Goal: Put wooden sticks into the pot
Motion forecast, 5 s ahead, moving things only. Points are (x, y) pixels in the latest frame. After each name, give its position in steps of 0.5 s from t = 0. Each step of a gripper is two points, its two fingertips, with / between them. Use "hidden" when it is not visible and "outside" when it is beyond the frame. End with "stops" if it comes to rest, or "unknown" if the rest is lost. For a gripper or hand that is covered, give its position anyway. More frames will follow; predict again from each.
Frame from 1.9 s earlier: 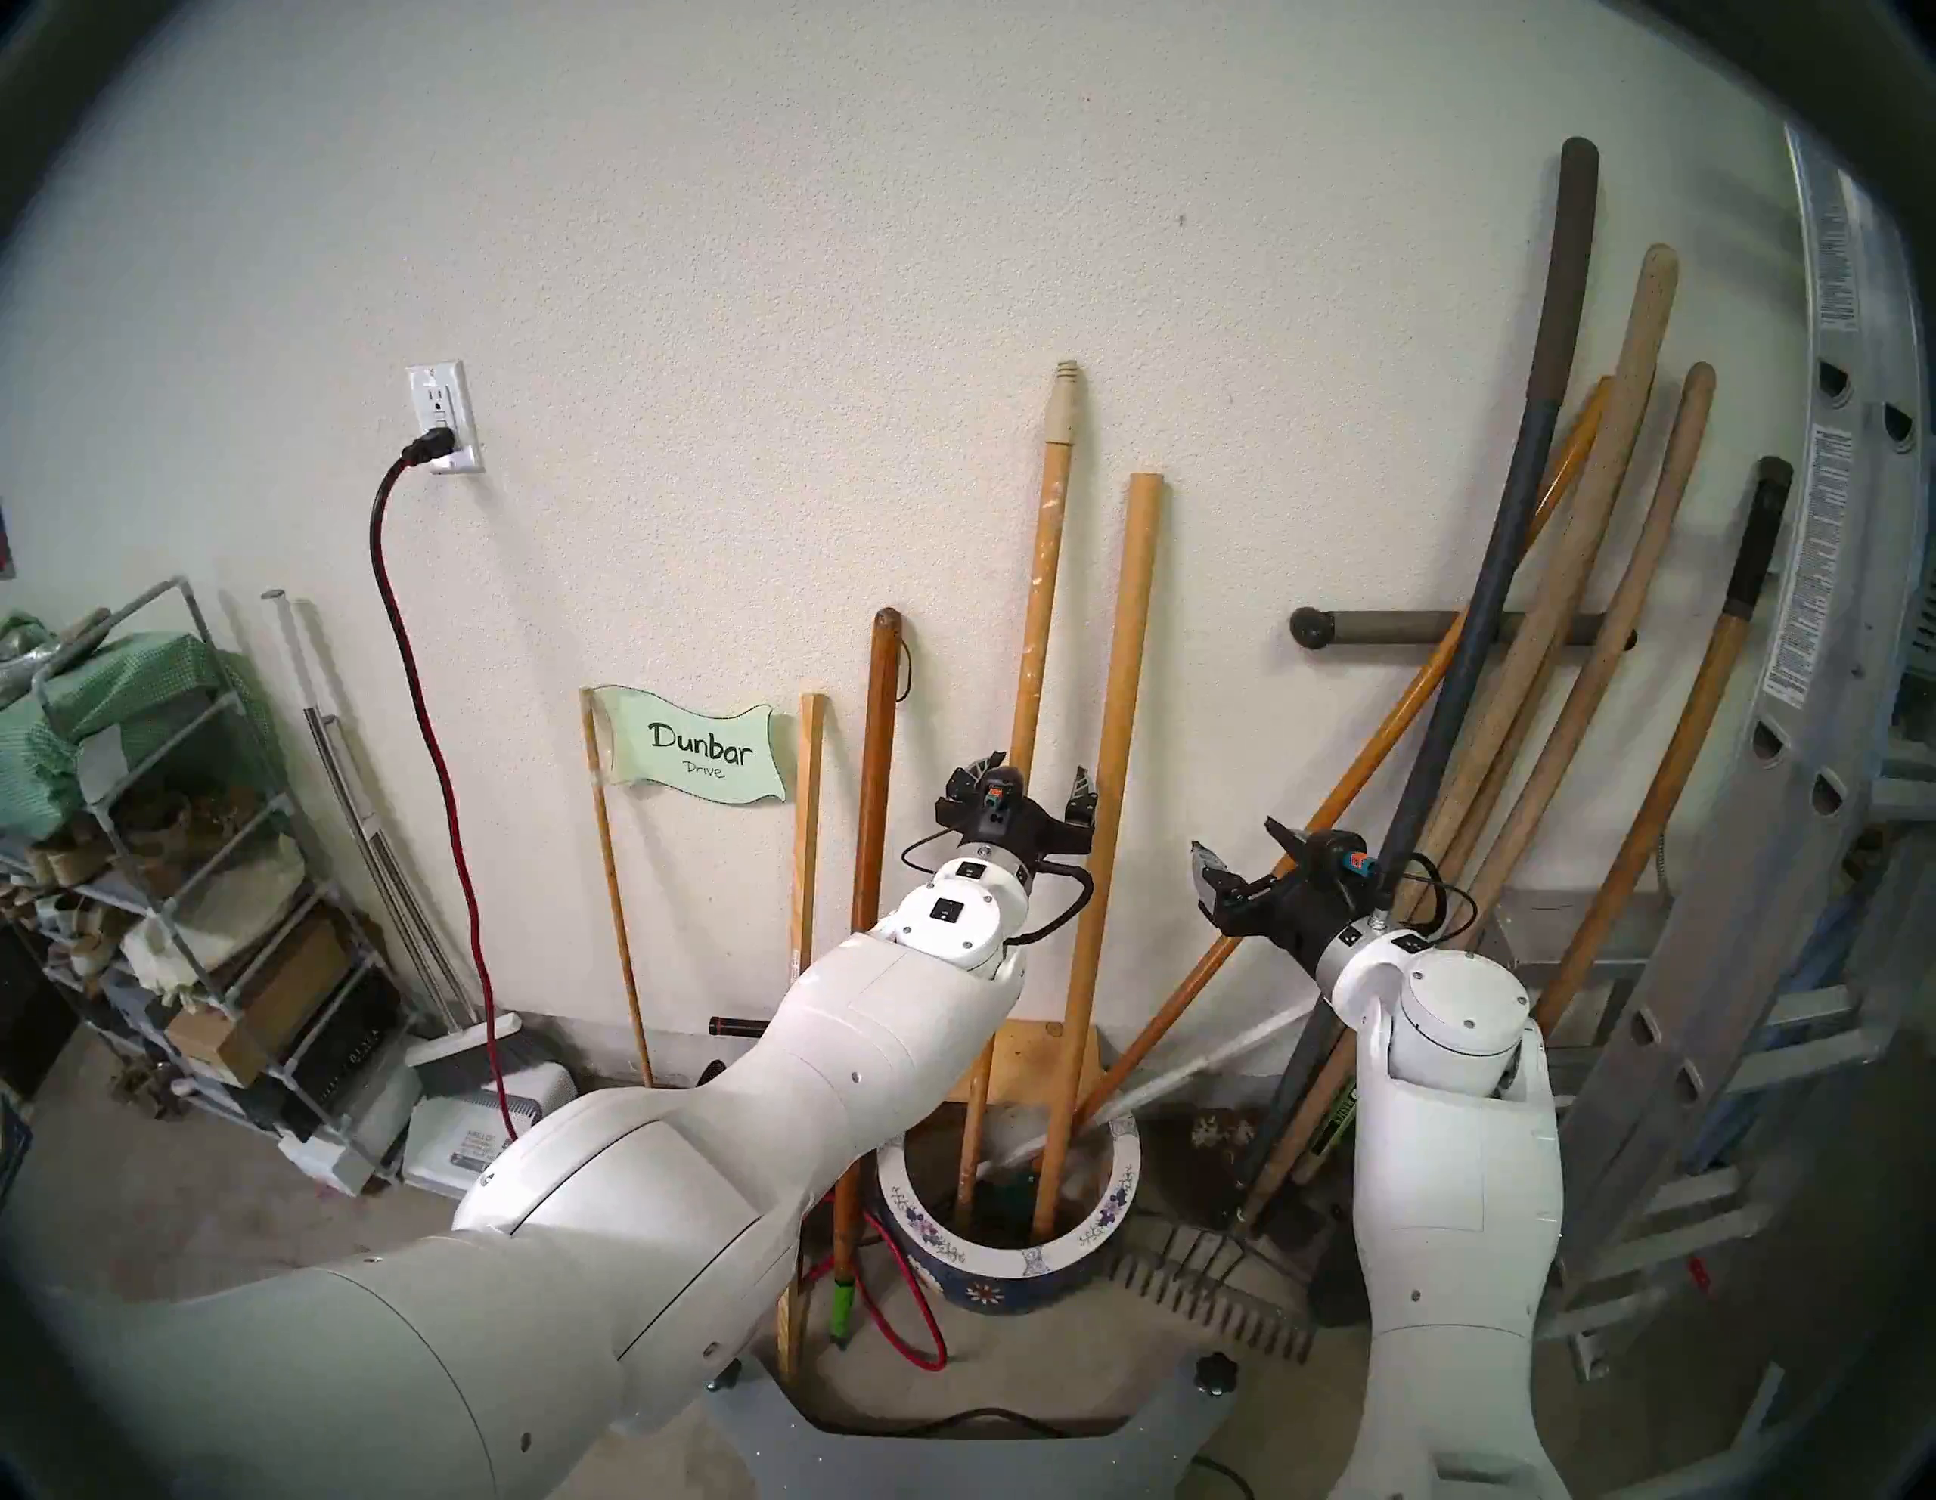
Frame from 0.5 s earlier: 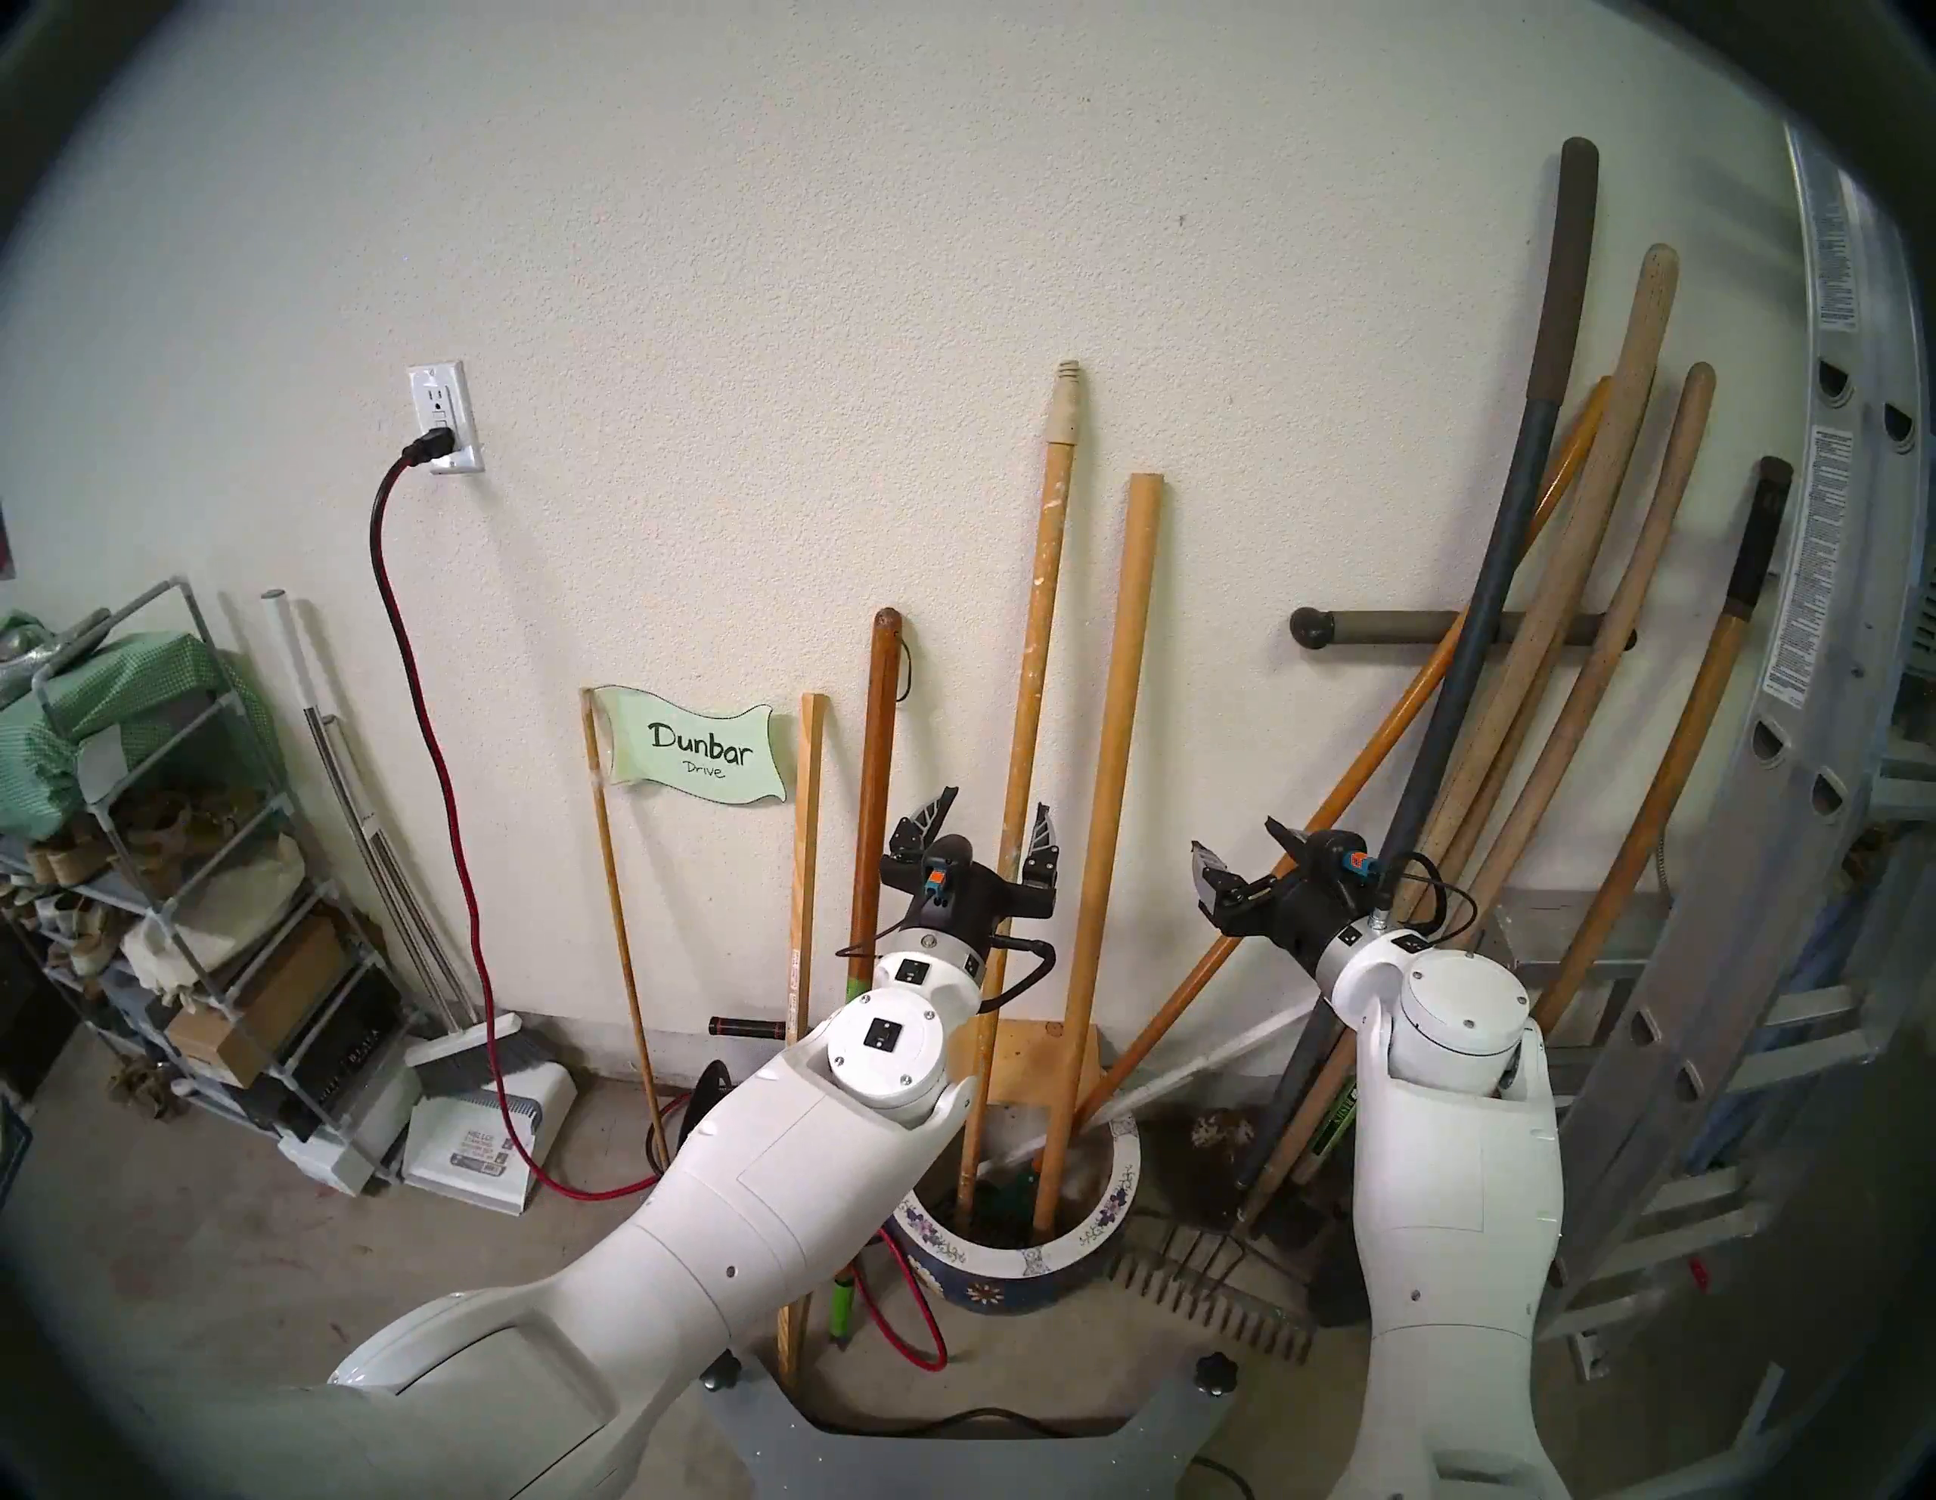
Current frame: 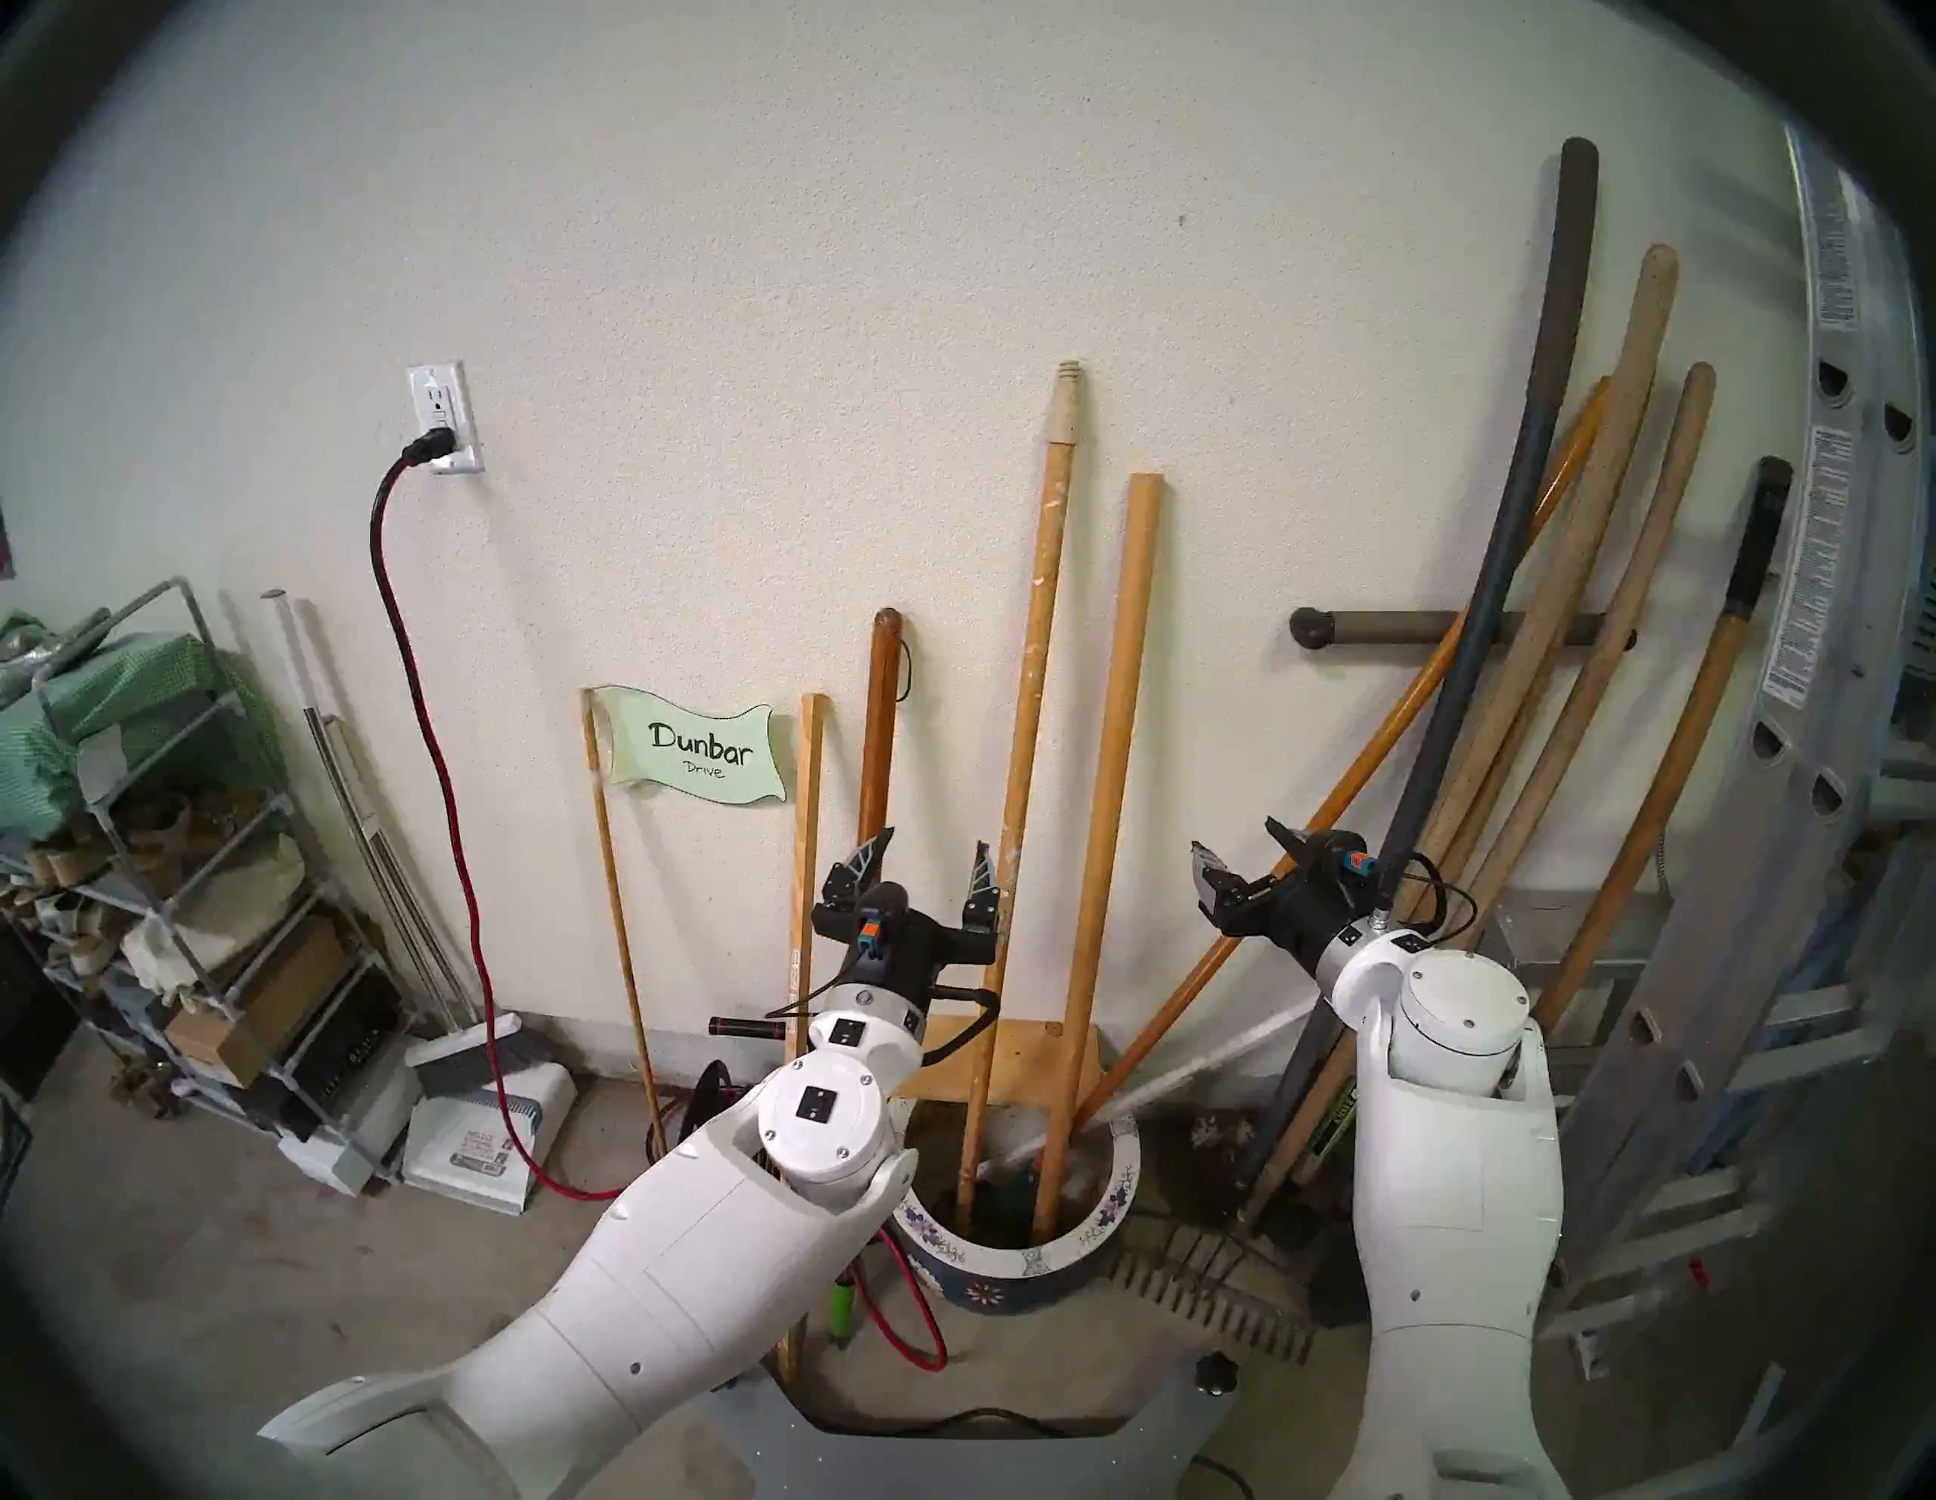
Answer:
robot's left gripper: (880, 830)/(967, 842) (830, 851)/(922, 861) (797, 909)/(890, 918) (799, 945)/(889, 958) (800, 944)/(886, 957) (818, 944)/(900, 957) (805, 935)/(883, 947) (820, 920)/(893, 935) (833, 908)/(903, 924) stops

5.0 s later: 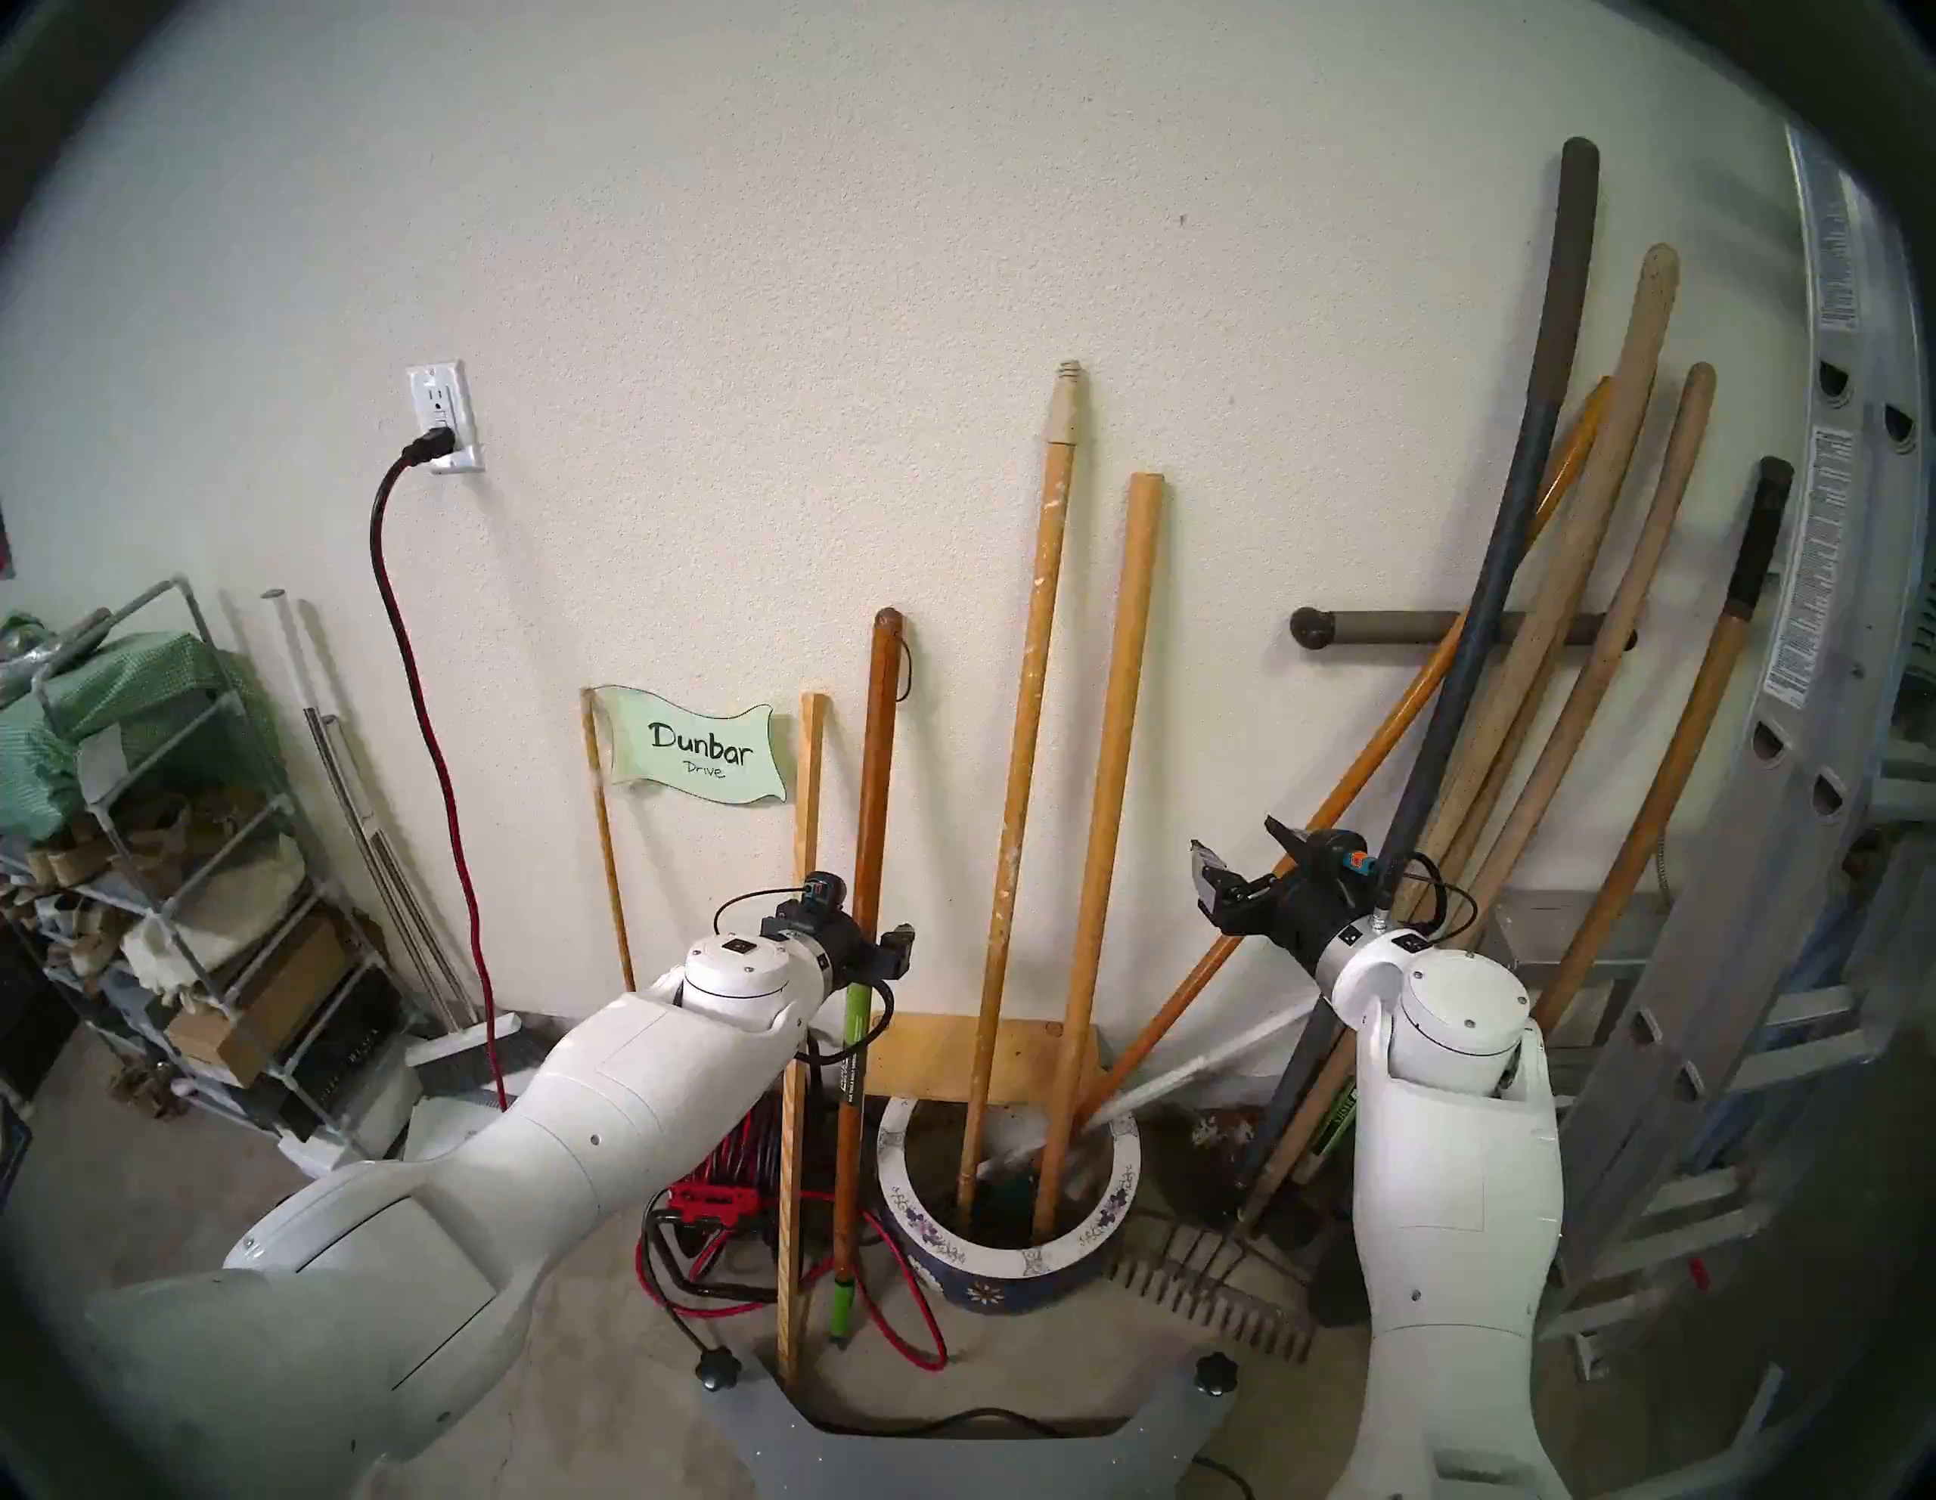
dark brown wooden stick with loop and green band: (862, 968) (862, 968) (862, 968) (862, 968) (864, 968) (871, 968) (874, 968) (883, 968) (895, 970) (895, 942) (888, 894)
robot's left gripper: (839, 903)/(904, 921) (838, 892)/(903, 911) (837, 892)/(901, 909) (843, 895)/(892, 906) (855, 897)/(881, 902) (867, 900)/(888, 904) (868, 904)/(890, 908) (879, 916)/(901, 919) (892, 940)/(915, 941) (884, 933)/(908, 935) (871, 904)/(897, 905)

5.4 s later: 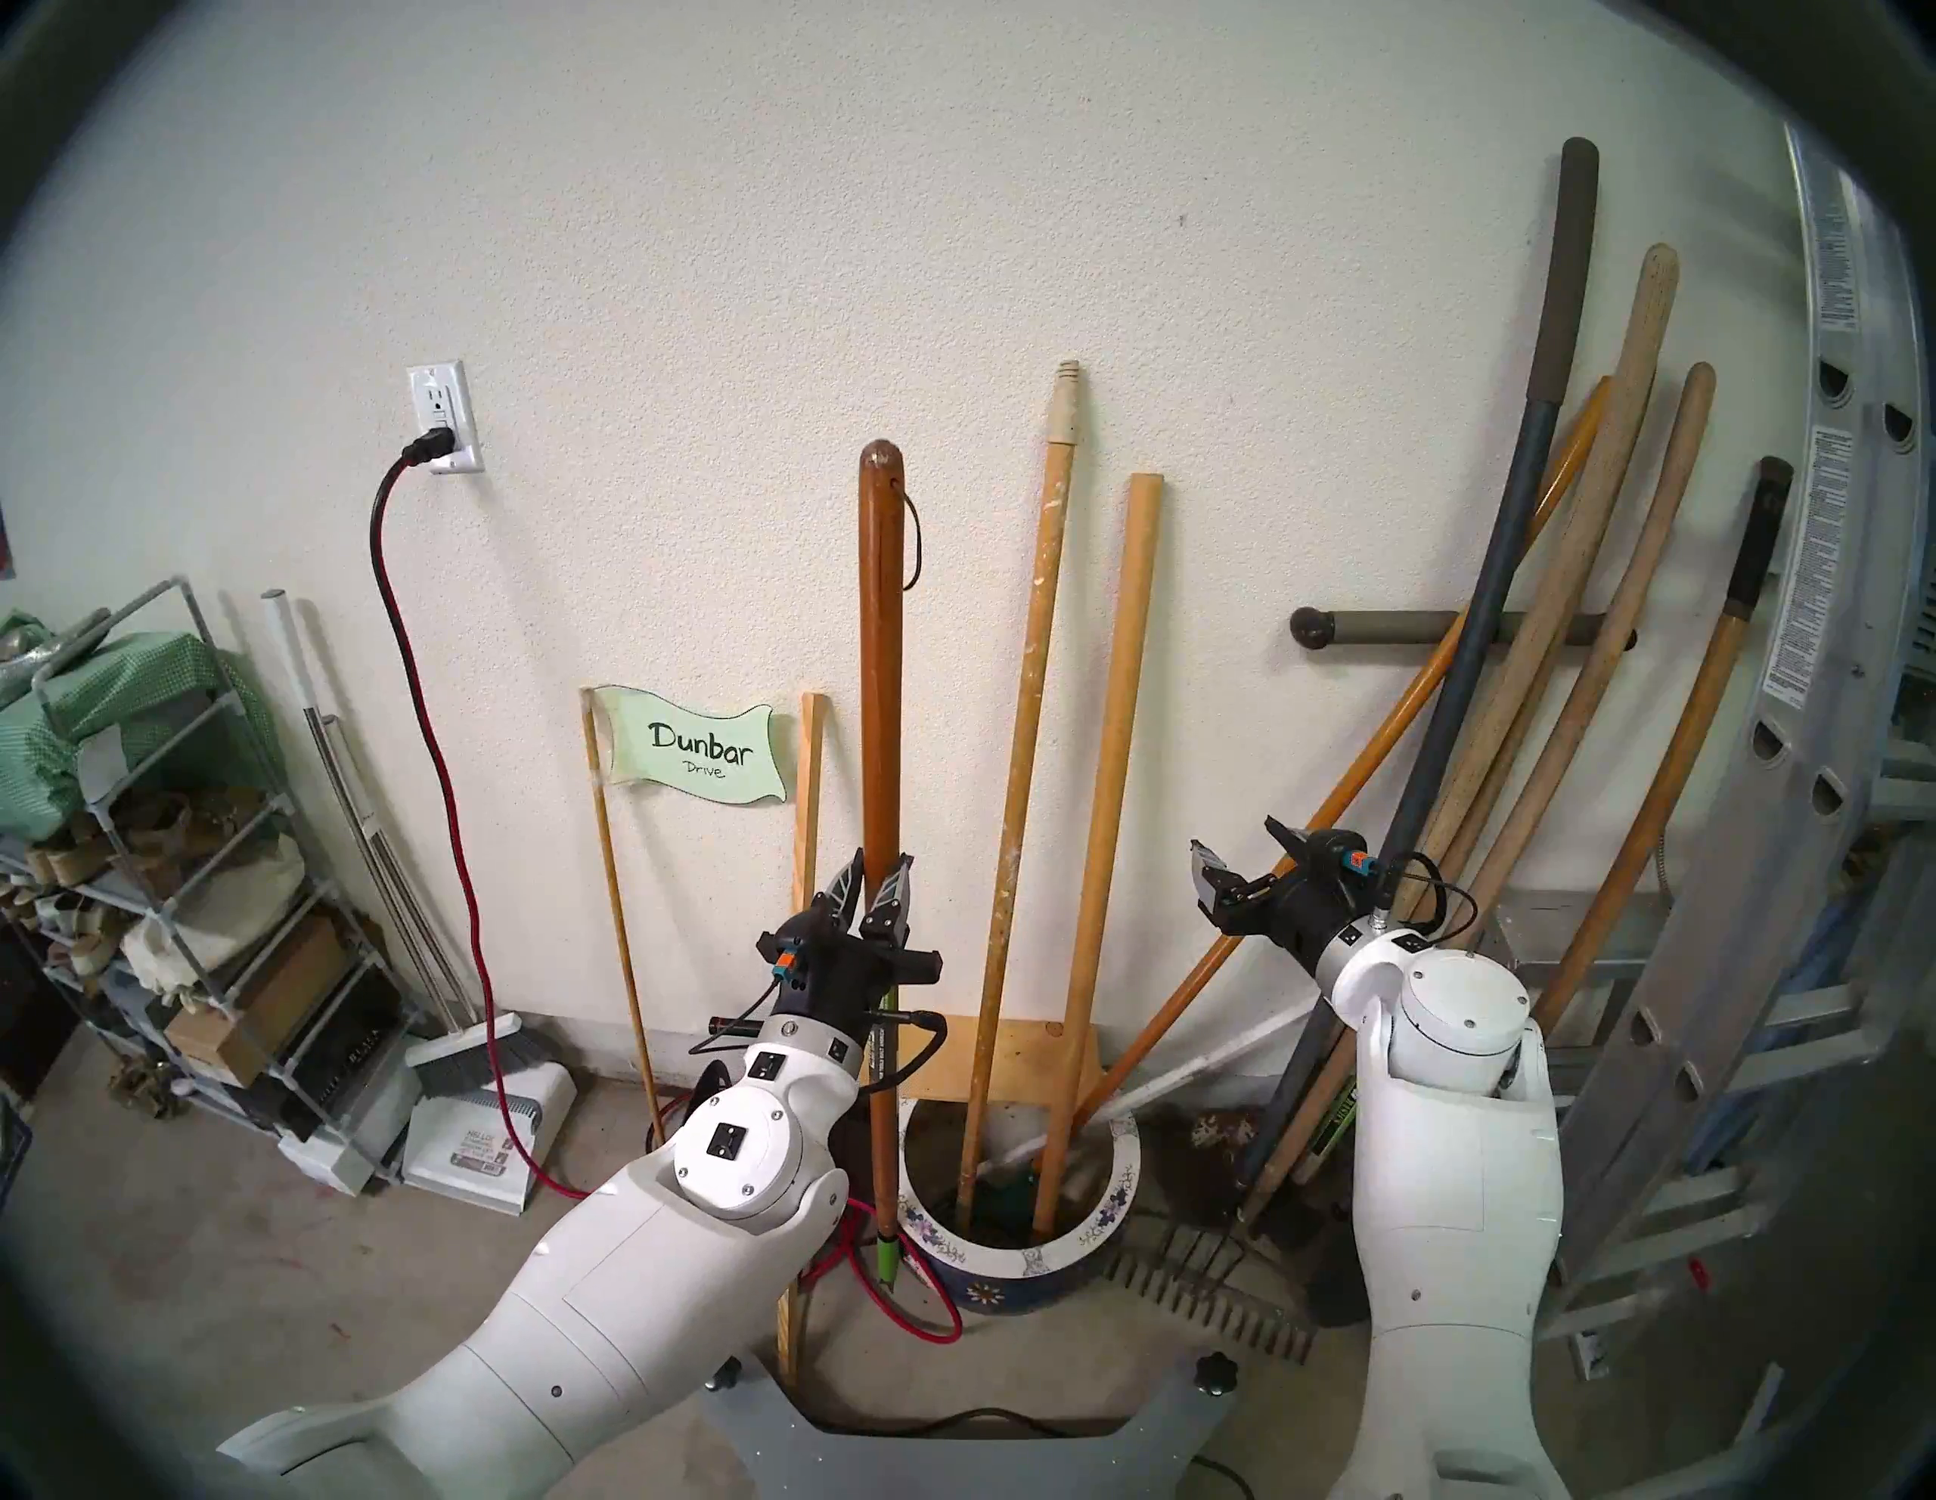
dark brown wooden stick with loop and green band: (883, 856) (883, 792) (873, 744) (850, 667) (829, 607) (828, 614) (856, 646) (892, 620) (904, 632) (933, 667) (935, 637)
robot's left gripper: (871, 845)/(899, 847) (871, 796)/(902, 798) (863, 781)/(896, 782) (843, 716)/(880, 717) (818, 672)/(858, 674) (812, 659)/(851, 662) (844, 712)/(880, 718) (877, 677)/(911, 682) (888, 653)/(922, 658) (927, 678)/(959, 683) (910, 636)/(943, 640)

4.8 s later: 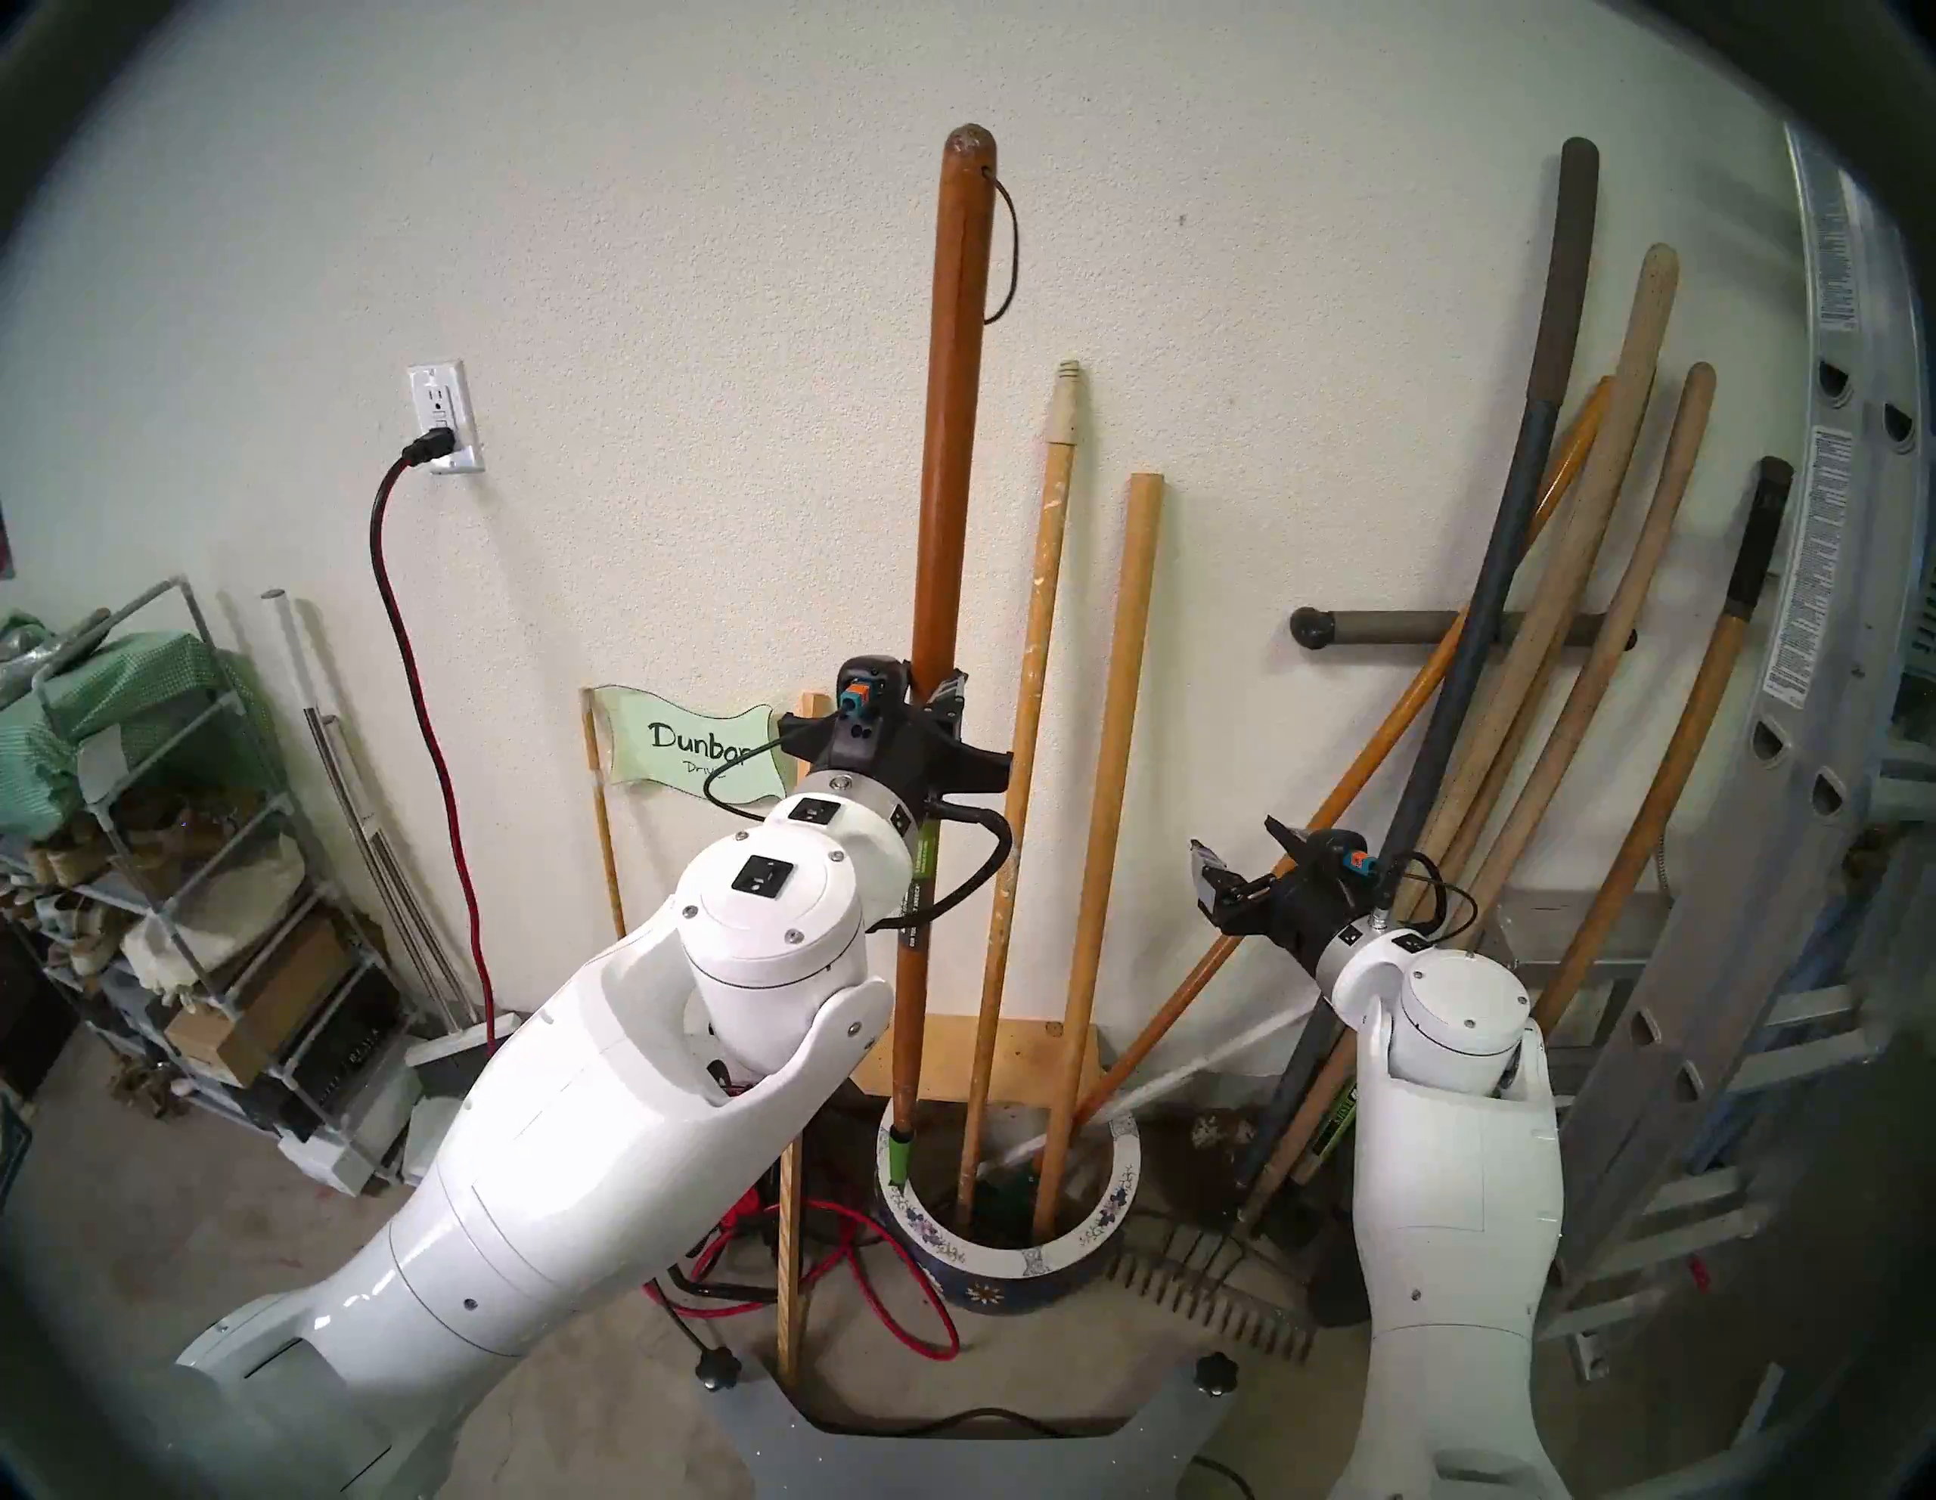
dark brown wooden stick with loop and green band: (935, 650) (935, 617) (965, 644) (932, 635) (933, 686) (935, 738) (933, 777) (931, 817) (929, 856) stops
robot's left gripper: (919, 657)/(951, 662) (925, 648)/(957, 653) (948, 680)/(979, 683) (921, 658)/(953, 662) (935, 666)/(966, 669) (925, 758)/(953, 760) (933, 812)/(960, 816) (921, 837)/(946, 841) (919, 852)/(942, 857) (919, 840)/(941, 844) (928, 827)/(949, 832)

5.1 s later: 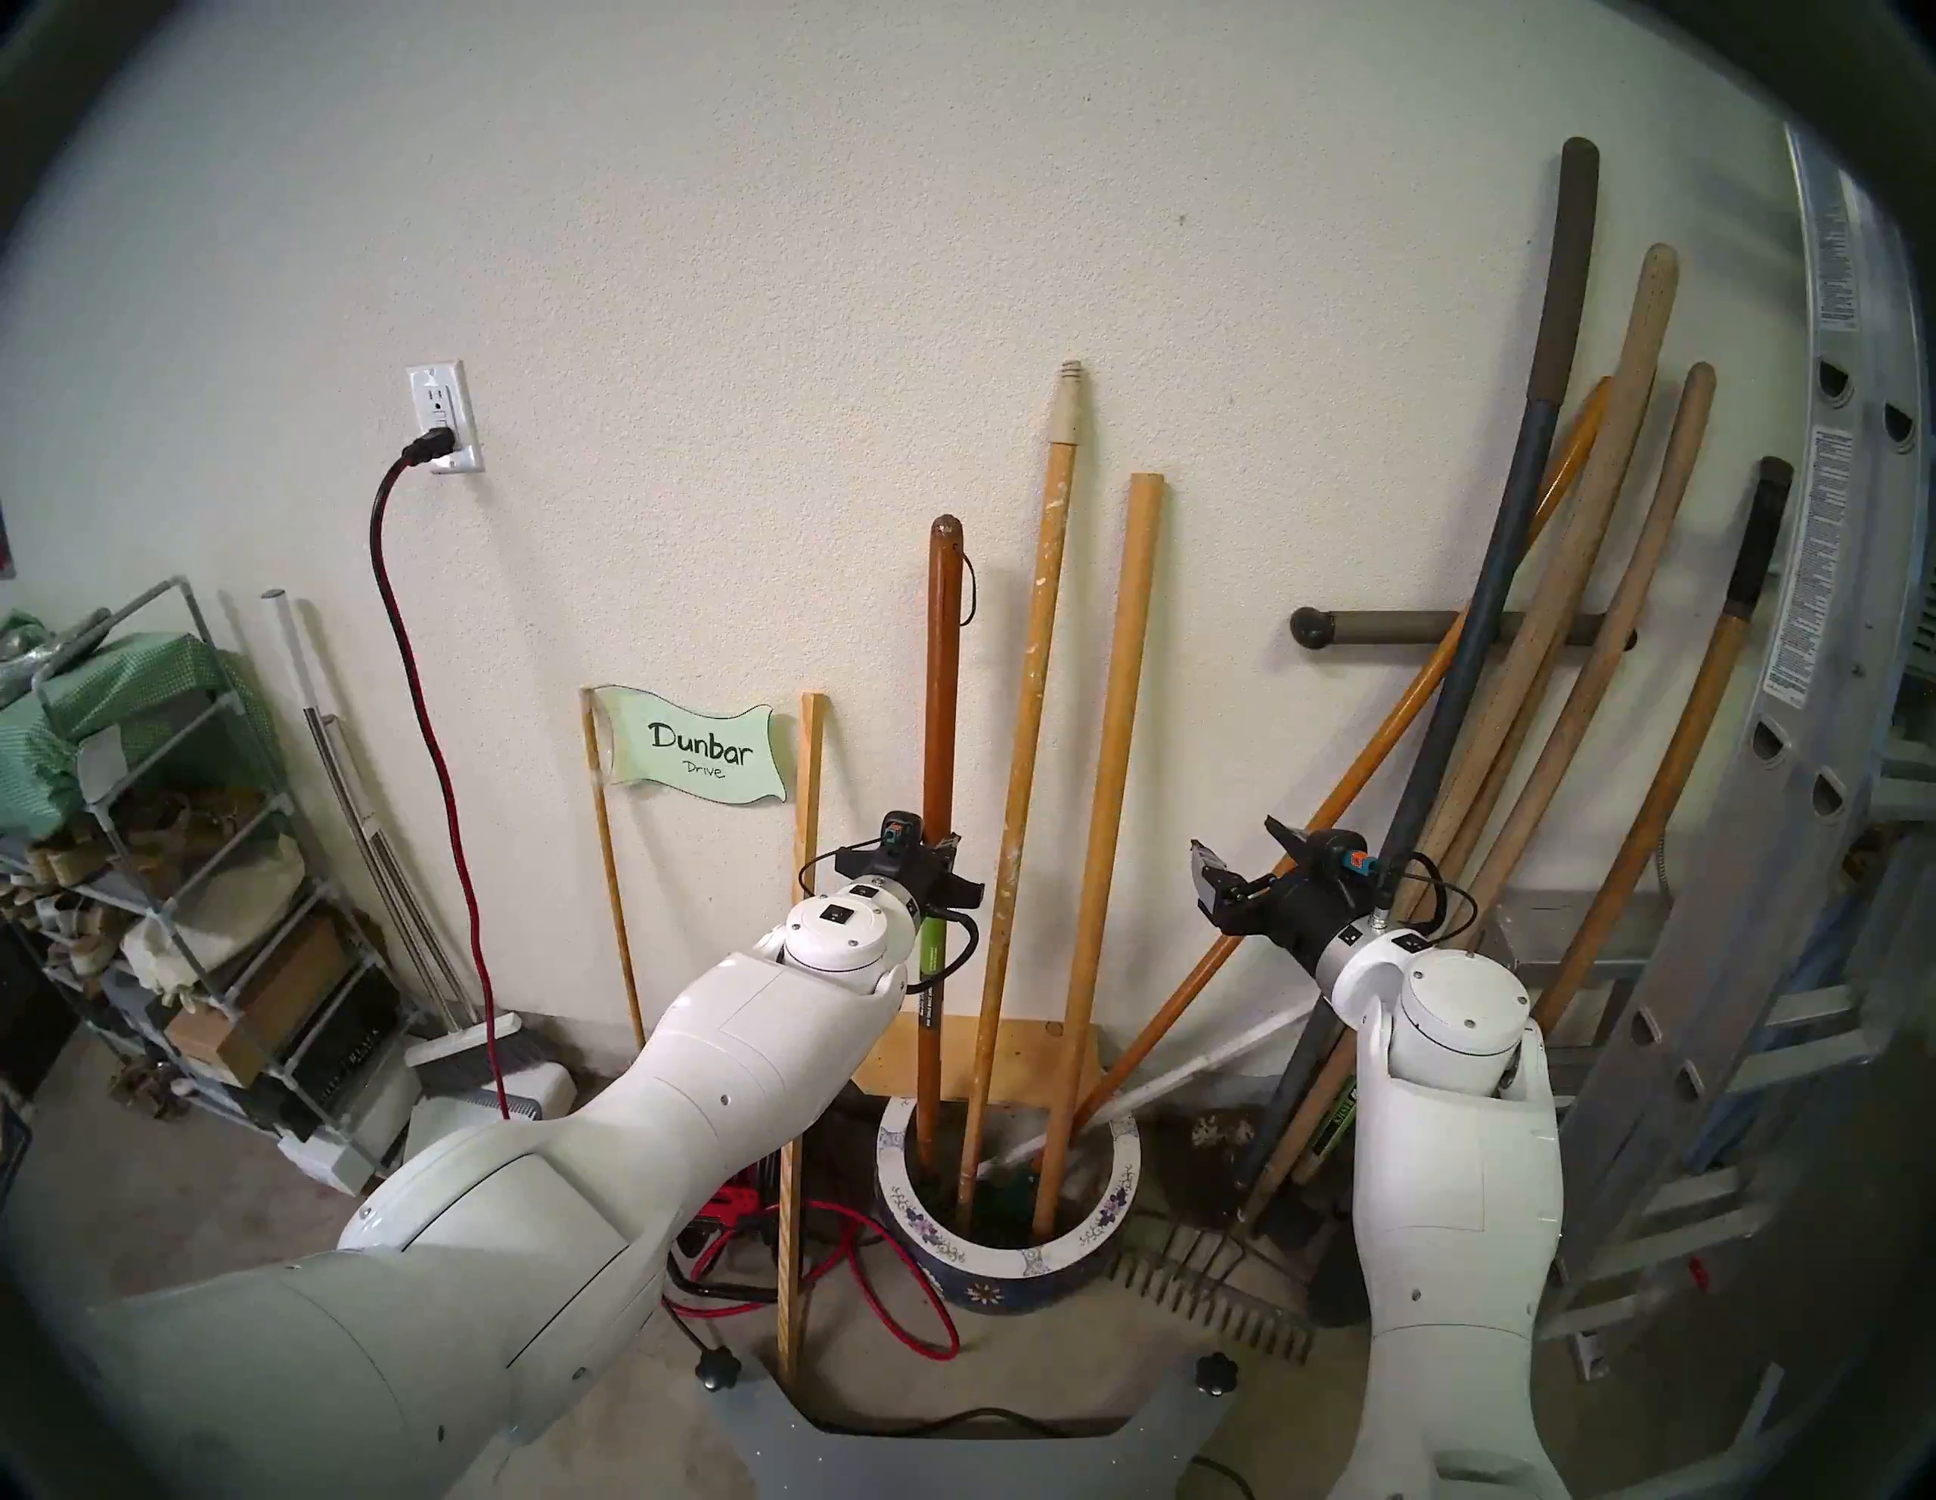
light wooden stick with threaded tip: (1016, 795) (1016, 795) (1017, 795) (1019, 795) (1019, 795) (1019, 795) (1034, 796) (1048, 798) stops
robot's left gripper: (929, 824)/(950, 830) (930, 818)/(951, 823) (936, 814)/(957, 819) (949, 813)/(968, 819) (952, 813)/(971, 819) (955, 812)/(976, 818) (951, 807)/(980, 816) (938, 796)/(1002, 815) (924, 790)/(988, 808) stops

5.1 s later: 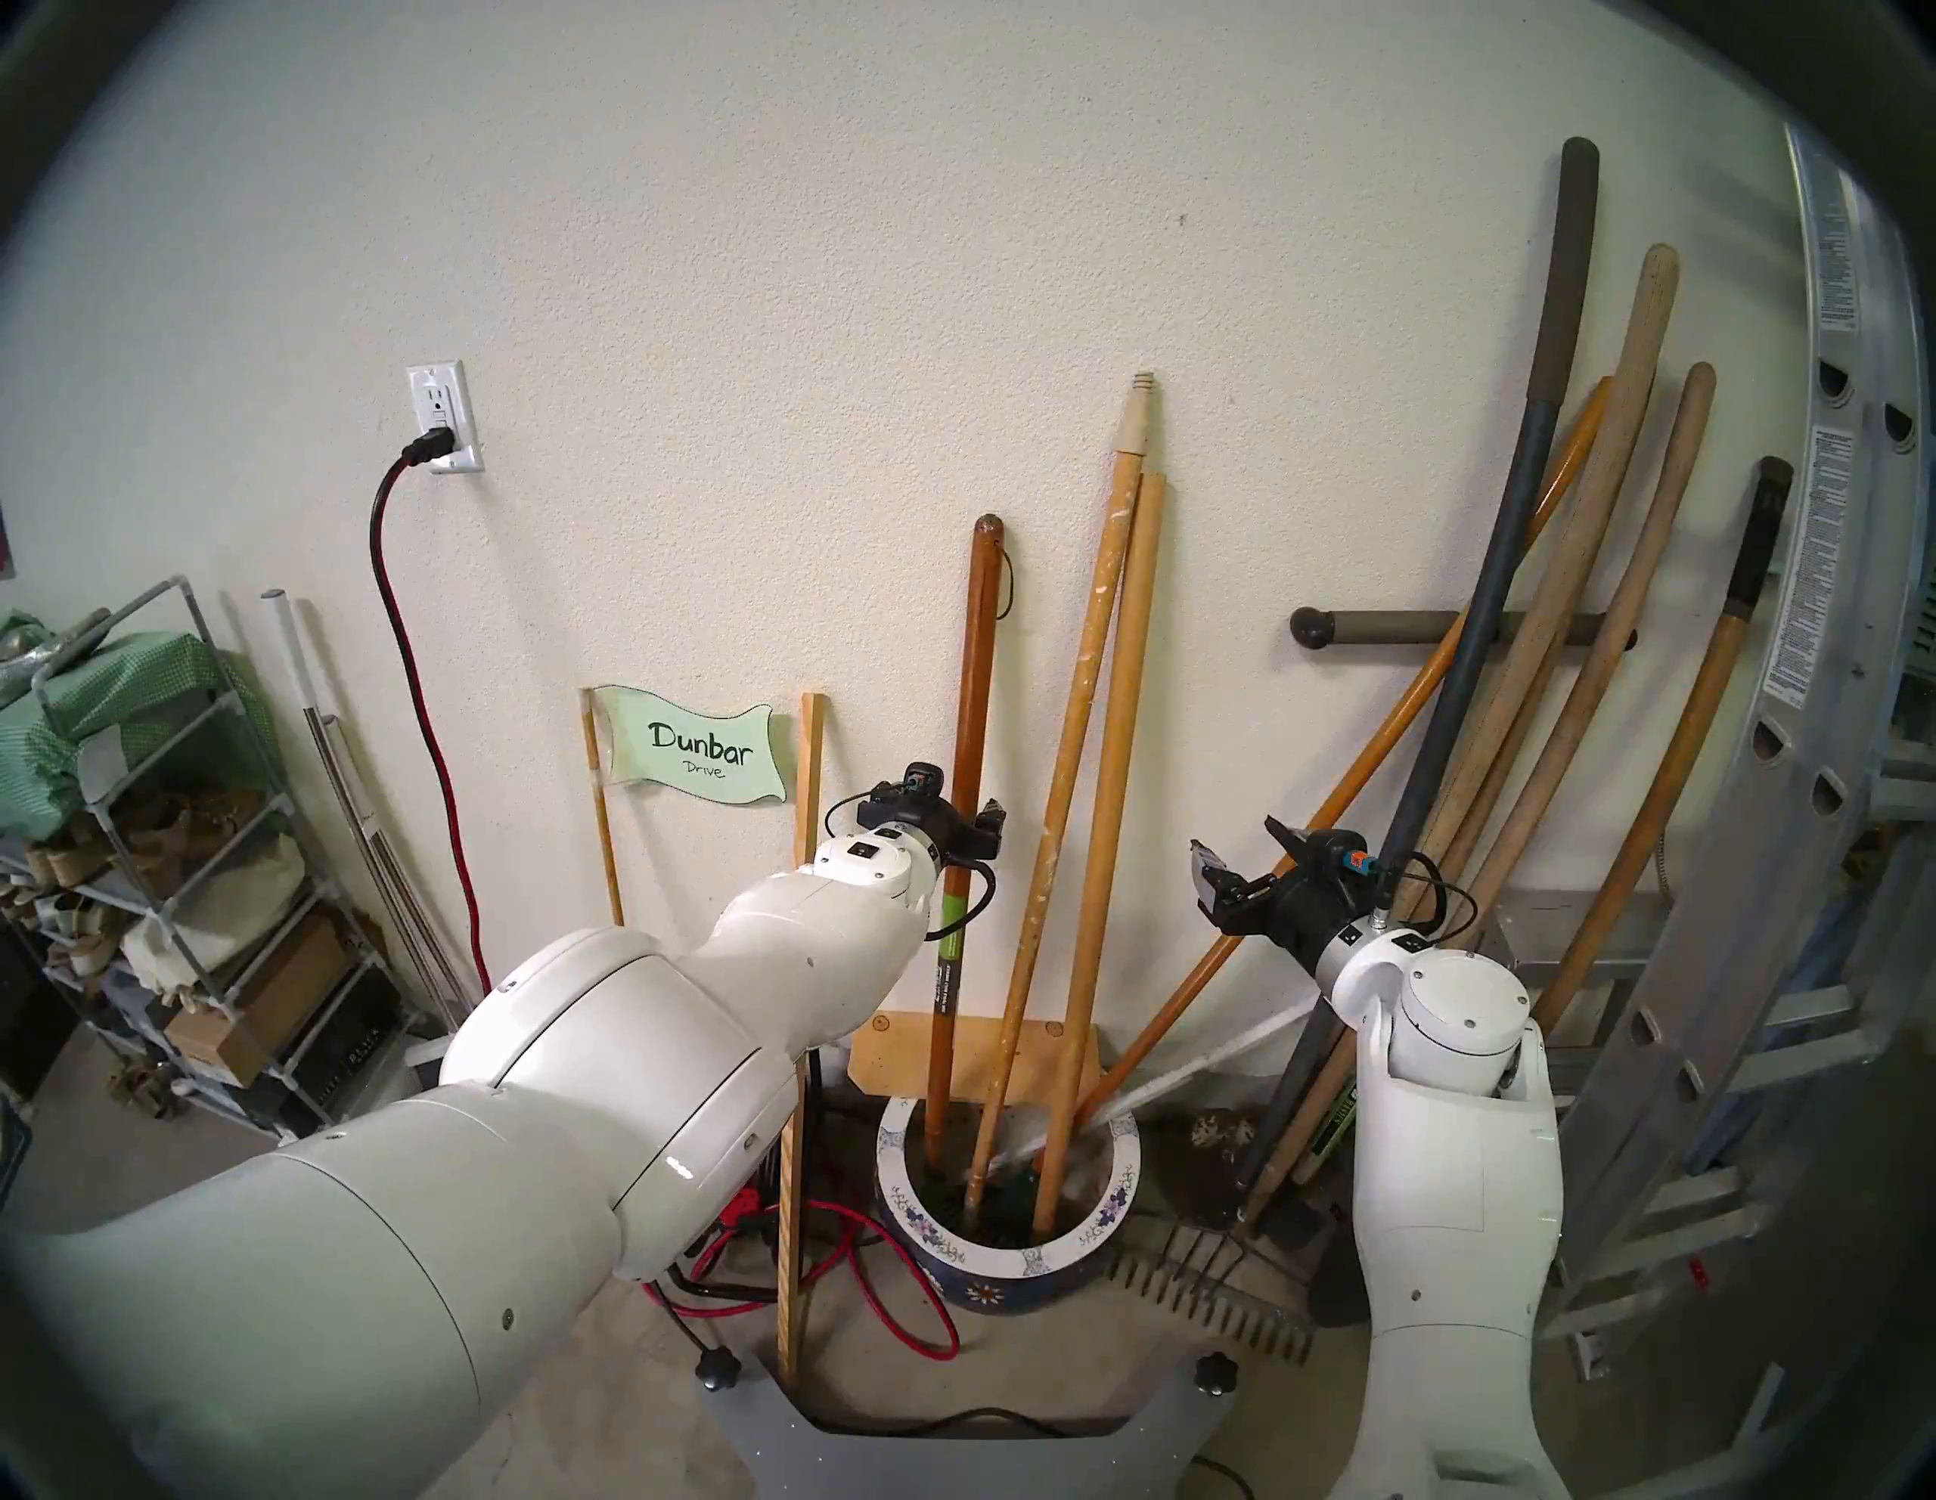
robot's left gripper: (924, 778)/(989, 794) (939, 763)/(1005, 779) (934, 767)/(1001, 784) (935, 742)/(1005, 757) (970, 770)/(1041, 788) (969, 796)/(1040, 814) (988, 817)/(1049, 833) (963, 837)/(1044, 856) (942, 872)/(1028, 891) (888, 907)/(981, 927) (826, 940)/(928, 959)

